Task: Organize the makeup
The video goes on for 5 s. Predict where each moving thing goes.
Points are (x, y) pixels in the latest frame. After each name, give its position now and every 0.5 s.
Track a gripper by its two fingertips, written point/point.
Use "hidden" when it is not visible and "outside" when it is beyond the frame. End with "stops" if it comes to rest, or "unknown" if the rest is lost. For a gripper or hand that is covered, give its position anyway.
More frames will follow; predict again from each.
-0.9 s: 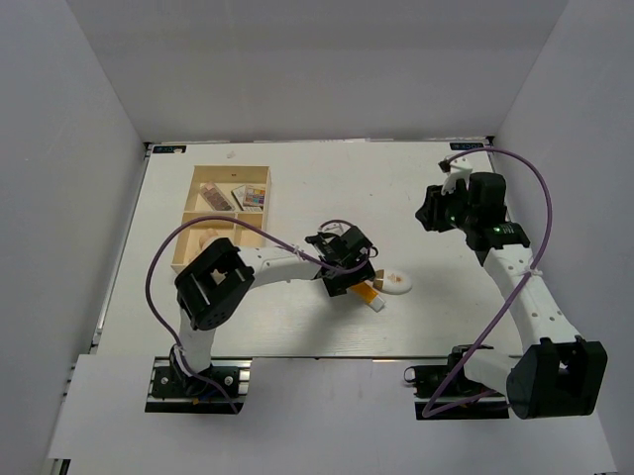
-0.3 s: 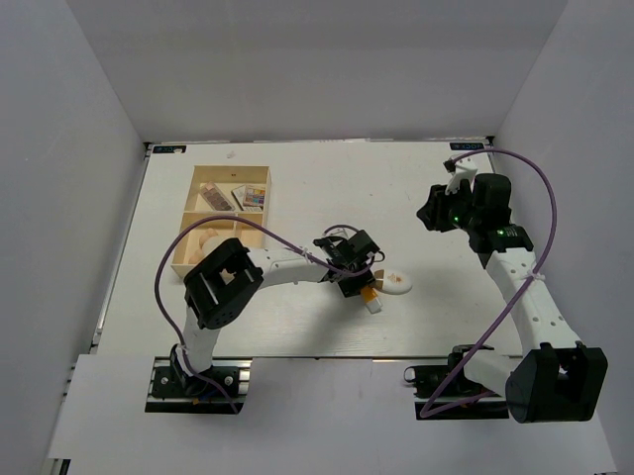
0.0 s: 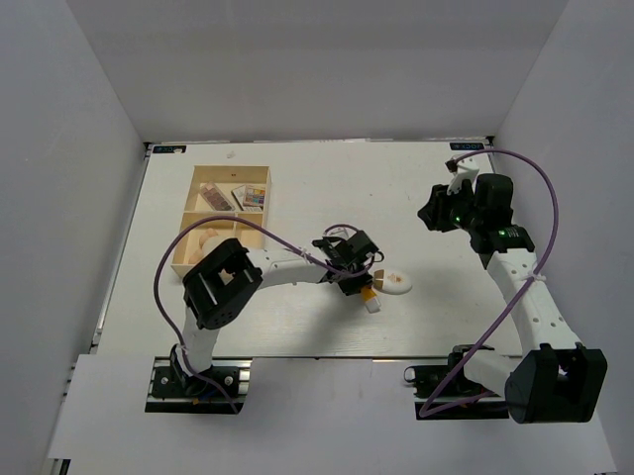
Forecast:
orange tube with white cap: (366, 290) (324, 254) hidden (250, 245) stops
white oval bottle with brown cap: (392, 282) (392, 282) (392, 282) (392, 282) (392, 282) (392, 282) (392, 282) (392, 282) (343, 263) (280, 237) hidden
robot's left gripper: (361, 290)/(368, 286) (316, 249)/(324, 248) (237, 218)/(244, 216) (229, 231)/(247, 230) (230, 230)/(259, 230) (233, 220)/(268, 223) (239, 222)/(272, 228) (240, 222)/(273, 228) (240, 222)/(271, 233) (233, 223)/(263, 245) (236, 222)/(265, 245)
robot's right gripper: (419, 212)/(429, 210) (419, 211)/(430, 209) (419, 211)/(429, 208) (419, 212)/(429, 209) (401, 235)/(418, 222) (394, 284)/(403, 259) (386, 293)/(392, 267) (386, 290)/(392, 269) (350, 279)/(354, 259) (262, 242)/(268, 224) (230, 223)/(236, 207)

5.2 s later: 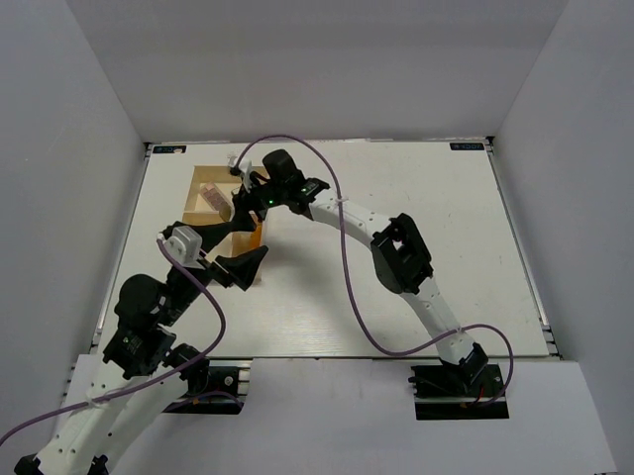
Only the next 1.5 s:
robot's left gripper: (236, 221)/(266, 244) (236, 221)/(266, 242) (233, 220)/(264, 240) (250, 224)/(279, 242)
robot's right gripper: (228, 228)/(234, 213) (233, 240)/(240, 222) (263, 223)/(274, 202) (361, 235)/(385, 214)

